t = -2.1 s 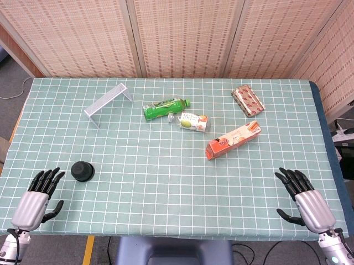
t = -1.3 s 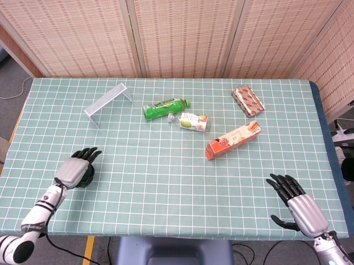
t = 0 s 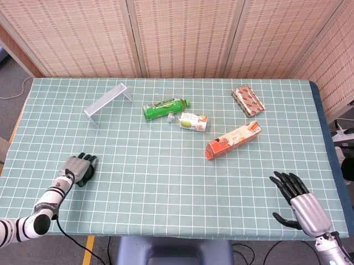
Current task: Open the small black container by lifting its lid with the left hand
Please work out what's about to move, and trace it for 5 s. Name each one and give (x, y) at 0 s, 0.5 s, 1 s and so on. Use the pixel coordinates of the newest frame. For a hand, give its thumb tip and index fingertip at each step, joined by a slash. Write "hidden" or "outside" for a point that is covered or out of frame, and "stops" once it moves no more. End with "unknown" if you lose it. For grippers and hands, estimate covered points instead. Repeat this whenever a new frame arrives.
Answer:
black cup-shaped lid: (81, 171) (81, 170) (80, 169) (83, 164) (85, 152) (82, 146) (76, 163) hidden (66, 173) (92, 168) (98, 177)
black round container base: (84, 172) (83, 172) (83, 170) (86, 165) (93, 152) (91, 145) (80, 165) (50, 169) (68, 174) (95, 170) (101, 179)
left robot hand: (86, 181)/(96, 157) (84, 180)/(93, 163) (84, 179)/(91, 163) (87, 172)/(93, 157) (90, 159)/(92, 140) (84, 149)/(87, 132) (79, 174)/(87, 158) (54, 178)/(59, 165) (71, 182)/(76, 165) (95, 179)/(103, 163) (99, 187)/(109, 172)

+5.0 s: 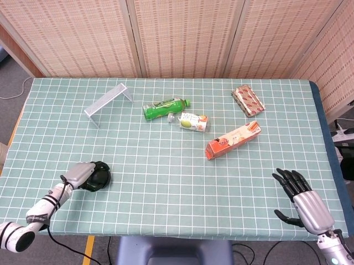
left robot hand: (99, 187)/(109, 172) (105, 190)/(115, 174) (104, 187)/(115, 162) (103, 188)/(114, 163) (103, 187)/(114, 162) (102, 187)/(112, 162) (100, 187)/(108, 167) (101, 186)/(107, 168) (100, 186)/(107, 168) (98, 185)/(105, 167) (94, 181)/(100, 161)

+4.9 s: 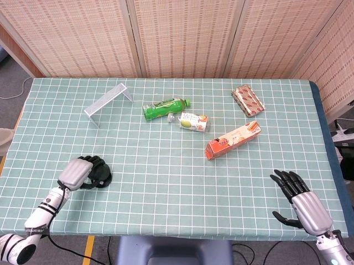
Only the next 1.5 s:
black cup-shaped lid: (98, 172) (83, 170) (74, 169) (74, 169)
left robot hand: (98, 182)/(104, 163) (83, 180)/(90, 156) (74, 178)/(79, 151) (73, 178)/(76, 149)

